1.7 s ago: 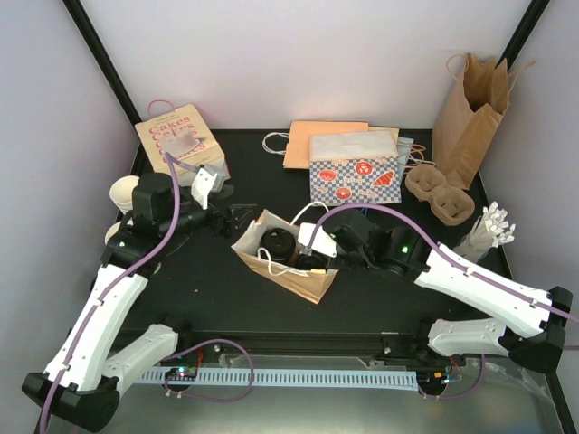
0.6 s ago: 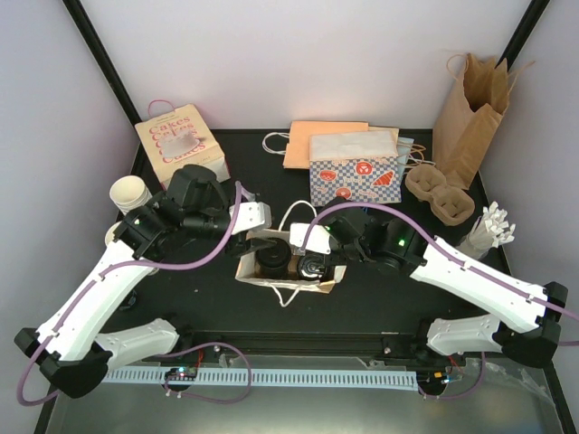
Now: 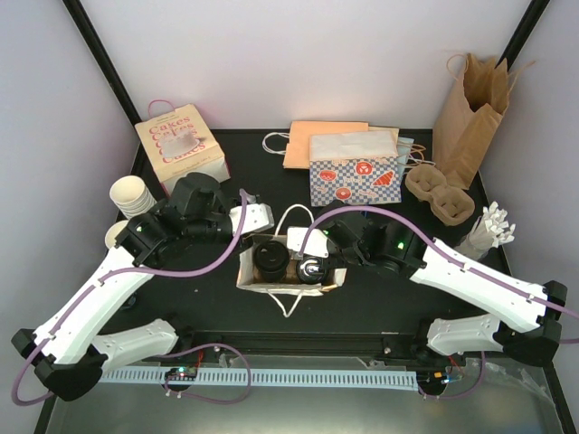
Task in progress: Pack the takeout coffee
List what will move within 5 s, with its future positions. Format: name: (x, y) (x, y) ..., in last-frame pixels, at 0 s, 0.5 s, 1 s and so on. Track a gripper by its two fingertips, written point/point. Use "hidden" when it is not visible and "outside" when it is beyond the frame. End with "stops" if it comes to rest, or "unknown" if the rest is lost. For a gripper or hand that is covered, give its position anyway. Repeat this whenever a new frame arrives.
orange paper bag with white handles: (291, 265) (289, 268) (288, 270) (288, 274) (288, 278) (295, 286) (301, 289) stops
left gripper: (261, 240)/(252, 251) (256, 245)/(249, 255) (257, 247)/(249, 256) (261, 247)/(252, 255) (265, 247)/(256, 255) (273, 253)/(266, 259) (280, 259)/(274, 265) (280, 258)/(274, 264) (280, 258)/(274, 265) (281, 260)/(275, 267) (281, 264)/(275, 269)
right gripper: (295, 257)/(293, 264) (297, 255)/(295, 262) (296, 256)/(295, 263) (294, 260)/(292, 267) (292, 263)/(291, 270) (301, 262)/(299, 269) (307, 264)/(305, 270) (309, 262)/(307, 268) (312, 262)/(309, 268) (312, 267)/(310, 274) (310, 272)/(307, 278)

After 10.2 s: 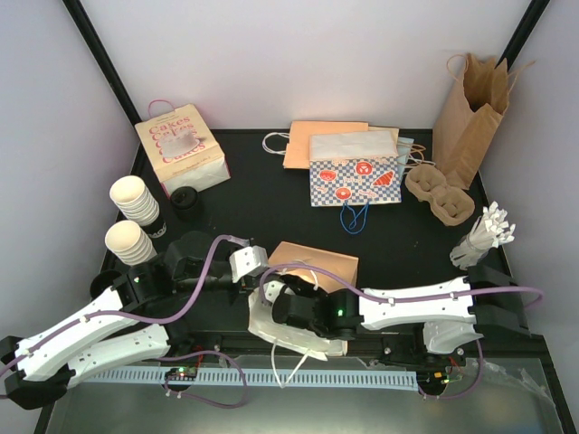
orange paper bag with white handles: (304, 298) (306, 297) (308, 293) (309, 292) (309, 289) (308, 285) (307, 279) (306, 264) (305, 255) (306, 251) (307, 246)
coffee cup with black lid: hidden hidden hidden hidden hidden hidden hidden (282, 266) (283, 262) (284, 255) (286, 248)
coffee cup with black lid: hidden hidden hidden hidden hidden hidden hidden (327, 278) (327, 274) (327, 268) (327, 261)
left gripper: (281, 273)/(277, 278) (282, 273)/(278, 278) (285, 272)/(281, 277) (287, 269)/(282, 275) (288, 259)/(283, 266) (289, 249)/(283, 257) (289, 237)/(282, 247) (288, 224)/(281, 235) (281, 217)/(275, 230) (269, 216)/(264, 232) (257, 215)/(253, 233)
right gripper: (311, 279)/(308, 286) (312, 280)/(310, 287) (314, 278)/(311, 285) (315, 278)/(312, 284) (313, 276)/(310, 282) (311, 274)/(308, 281) (309, 272)/(306, 279) (307, 267)/(305, 274) (307, 262)/(304, 269) (308, 255)/(304, 263) (308, 249)/(305, 257)

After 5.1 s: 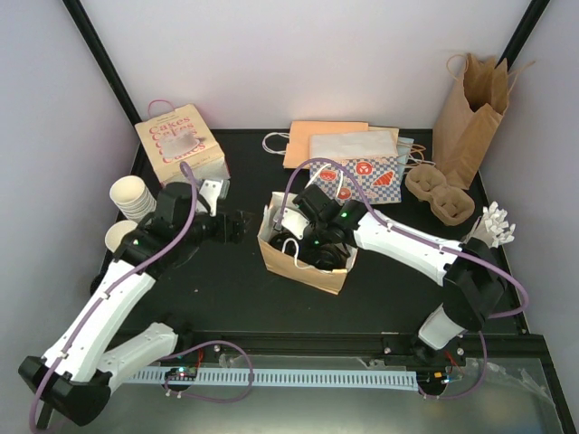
orange paper bag with white handles: (307, 245) (304, 243) (305, 241) (307, 239) (306, 239) (304, 236) (306, 235) (314, 235) (317, 234) (321, 230) (326, 226)
coffee cup with black lid: (286, 246) (284, 245) (285, 243) (288, 242) (288, 241) (289, 238) (290, 238) (297, 238) (300, 238) hidden hidden
left gripper: (254, 215)/(251, 233) (254, 237)/(252, 252) (254, 240)/(254, 254) (255, 240)/(254, 254) (255, 241)/(254, 255) (256, 242)/(255, 257) (256, 242)/(255, 257) (256, 242)/(255, 257) (254, 239)/(253, 253) (239, 217)/(238, 230) (239, 212)/(236, 224)
right gripper: (308, 248)/(305, 255) (306, 247)/(302, 254) (306, 246)/(302, 253) (309, 245)/(304, 254) (311, 242)/(302, 255) (312, 238)/(300, 254) (313, 238)/(300, 254) (319, 236)/(306, 252) (319, 232)/(305, 247) (302, 214)/(309, 235) (305, 192)/(325, 223)

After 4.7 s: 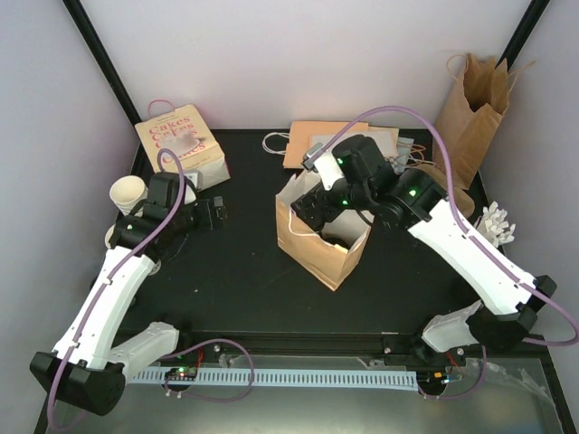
left gripper: (229, 206)/(228, 217) (249, 217)/(243, 230) (261, 224)/(254, 240) (274, 232)/(265, 249) (272, 236)/(262, 253) (255, 237)/(246, 253) stops
right gripper: (292, 205)/(316, 231) (316, 180)/(334, 215) (343, 193)/(353, 226) (370, 207)/(372, 237) (403, 220)/(405, 243) (440, 229)/(449, 241) (450, 228)/(462, 234) (454, 226)/(468, 229) (458, 222)/(470, 225) (462, 221)/(469, 223) (467, 218)/(471, 220)

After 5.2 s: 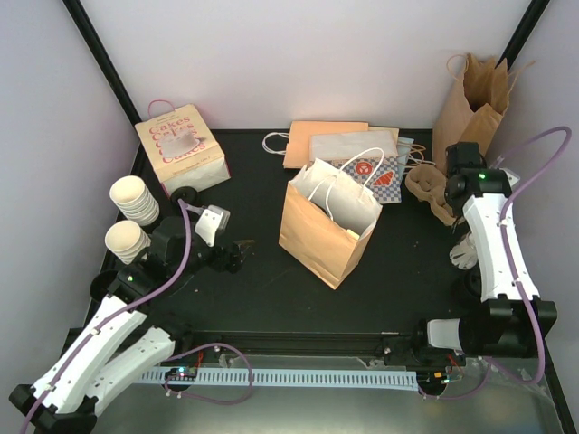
white paper-wrapped straw: (479, 233) (482, 219) (473, 195) (428, 156) (408, 132) (372, 140) (349, 184) (343, 177) (347, 227) (356, 229) (356, 229)
right gripper: (469, 215)/(472, 217) (478, 186)/(481, 187) (472, 163)/(475, 166) (442, 142)/(443, 146) (420, 123)/(419, 127) (394, 129)/(393, 134) (367, 167)/(367, 170) (359, 160)/(359, 165) (377, 169)/(377, 177) (422, 183)/(419, 193) (447, 204)/(452, 213)

